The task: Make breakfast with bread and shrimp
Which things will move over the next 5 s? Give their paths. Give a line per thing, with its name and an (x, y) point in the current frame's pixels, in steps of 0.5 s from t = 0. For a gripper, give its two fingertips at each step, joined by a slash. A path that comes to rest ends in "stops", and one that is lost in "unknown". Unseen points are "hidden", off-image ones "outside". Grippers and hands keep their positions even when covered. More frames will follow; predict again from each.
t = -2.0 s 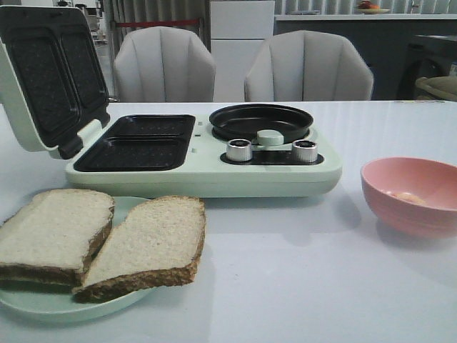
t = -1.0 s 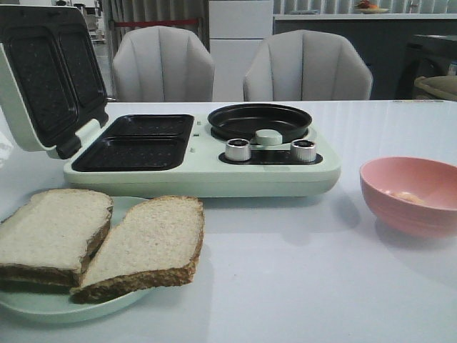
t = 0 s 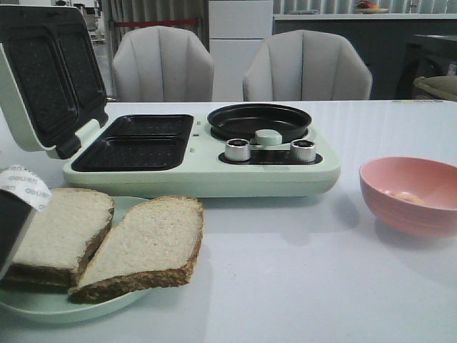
pale bread slice: (54, 234) (56, 237) (59, 188) (77, 104) (120, 61) (147, 87) (151, 109) (153, 118) (152, 124) stops
robot's left gripper: outside (2, 250)/outside outside (24, 81)/(23, 98) (100, 54)/(101, 67) (126, 86)/(127, 96) (135, 109)/(135, 119) (131, 102)/(134, 133) (102, 75)/(114, 102) outside outside

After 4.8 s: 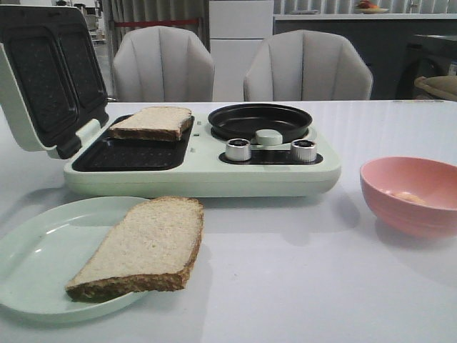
brown-crusted bread slice: (143, 249) (143, 249) (143, 249) (143, 249) (143, 249) (143, 249) (143, 249) (143, 249) (143, 249) (143, 249) (142, 207)
robot's right gripper: outside outside outside outside outside outside outside (337, 156)/(386, 180) (221, 170)/(255, 199) (167, 213)/(201, 240) (169, 185)/(184, 198)

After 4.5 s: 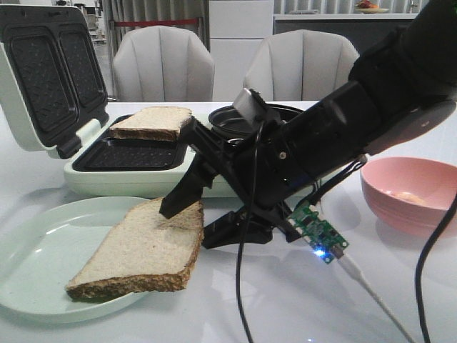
brown-crusted bread slice: (143, 249) (142, 207) (142, 166) (141, 124) (138, 131) (131, 131) (139, 141) stops
robot's right gripper: (167, 212)/(201, 240) (169, 185)/(184, 199) (126, 53)/(139, 68) (155, 92)/(165, 103) (145, 103)/(164, 121) (134, 79)/(167, 100) (174, 43)/(212, 53) outside outside outside outside

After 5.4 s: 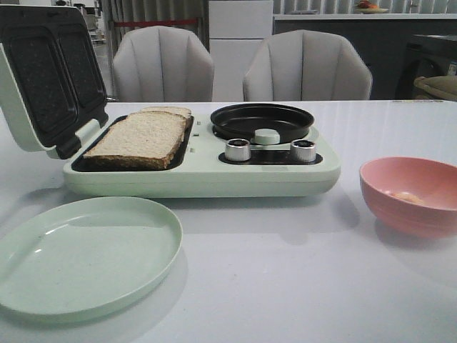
mint sandwich maker lid: (50, 79) (50, 79) (50, 79) (50, 79) (52, 78) (81, 91) (133, 120) stops
robot's left gripper: outside outside outside outside outside (34, 25)/(41, 9) (138, 94)/(146, 83) (145, 106)/(154, 95) outside outside outside

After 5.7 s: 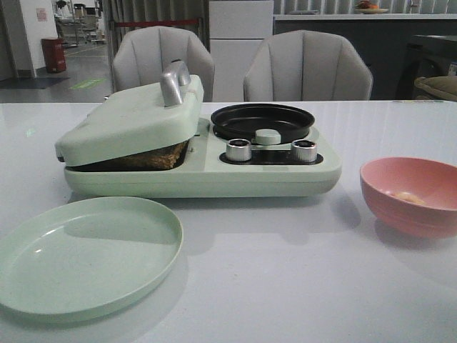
pink bowl: (416, 197) (416, 197) (416, 197) (416, 197) (408, 173) (379, 106) (319, 38) (269, 44) (260, 57) (268, 48) (281, 34)
shrimp: (406, 199) (406, 199) (406, 199) (406, 199) (398, 177) (371, 118) (318, 62) (272, 74) (267, 106) (271, 127) (271, 127)
robot's right gripper: outside outside outside outside (448, 195)/outside (435, 89)/(449, 91) (348, 16)/(360, 18) (291, 42)/(302, 38) (281, 36)/(290, 26) (299, 19)/(310, 14) (318, 28)/(330, 30)

